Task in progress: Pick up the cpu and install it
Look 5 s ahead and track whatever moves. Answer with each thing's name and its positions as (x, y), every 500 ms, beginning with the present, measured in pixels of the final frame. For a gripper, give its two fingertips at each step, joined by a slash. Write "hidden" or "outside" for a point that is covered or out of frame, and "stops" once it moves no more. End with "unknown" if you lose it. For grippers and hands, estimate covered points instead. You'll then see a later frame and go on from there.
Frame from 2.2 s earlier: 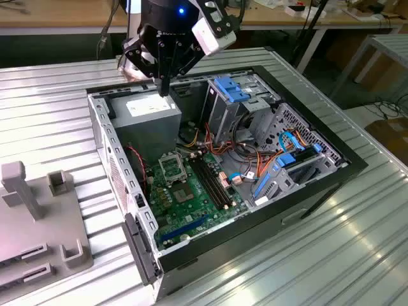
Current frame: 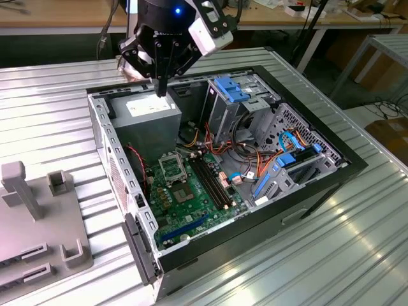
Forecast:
gripper: (160, 93)/(160, 93) (159, 94)/(158, 94) (158, 94)/(157, 94) (156, 94)/(156, 94) (155, 94)/(155, 94) (155, 94)/(154, 94) (153, 95)/(153, 95) stops

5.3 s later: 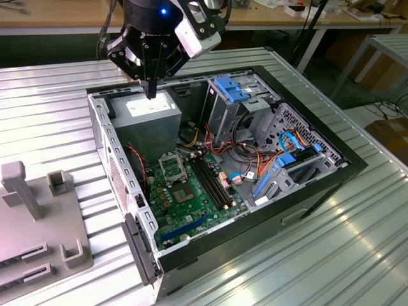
gripper: (150, 95)/(150, 95) (150, 95)/(150, 95) (149, 96)/(149, 96) (149, 96)/(149, 96) (148, 96)/(148, 96) (146, 96)/(146, 96) (145, 97)/(145, 97) (143, 99)/(143, 99) (140, 100)/(140, 100) stops

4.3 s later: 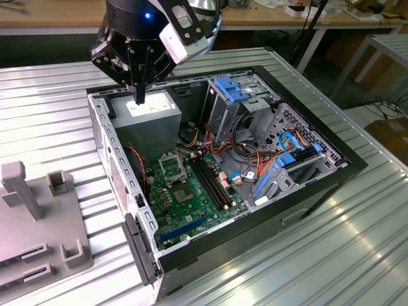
gripper: (139, 100)/(139, 100) (139, 100)/(139, 101) (139, 100)/(139, 101) (137, 101)/(136, 101) (134, 101)/(133, 101) (131, 102)/(131, 102) (128, 102)/(127, 102) (125, 103)/(124, 103) stops

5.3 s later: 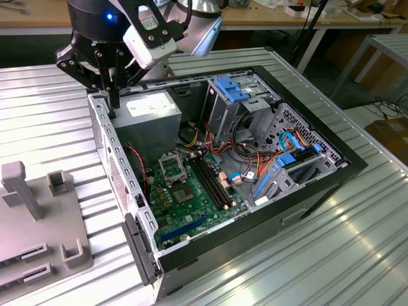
gripper: (115, 105)/(114, 105) (107, 107)/(107, 107) (103, 109)/(102, 109) (101, 109)/(101, 109) (99, 110)/(99, 110) (98, 111)/(97, 111) (97, 111)/(96, 111) (95, 112)/(95, 112) (95, 112)/(94, 112) (94, 112)/(93, 112) (91, 113)/(91, 113)

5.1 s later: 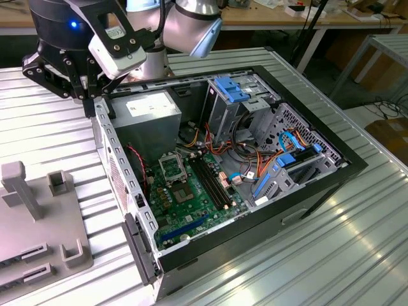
gripper: (90, 113)/(90, 113) (86, 114)/(86, 114) (82, 115)/(81, 115) (75, 120)/(74, 120) (66, 124)/(66, 124) (54, 128)/(54, 128) (44, 130)/(43, 130) (39, 131)/(38, 132) (39, 131)/(38, 132) (38, 132)/(37, 132) (34, 132)/(34, 132)

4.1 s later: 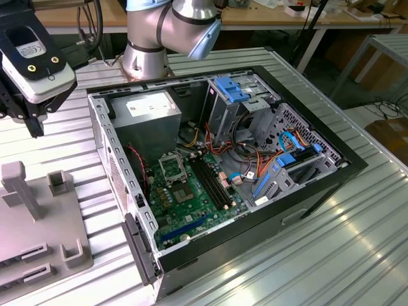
gripper: (39, 131)/(38, 132) (37, 132)/(37, 132) (34, 132)/(33, 132) (30, 133)/(29, 133) (26, 134)/(25, 134) (21, 135)/(20, 135) (14, 136)/(13, 136) outside outside outside outside

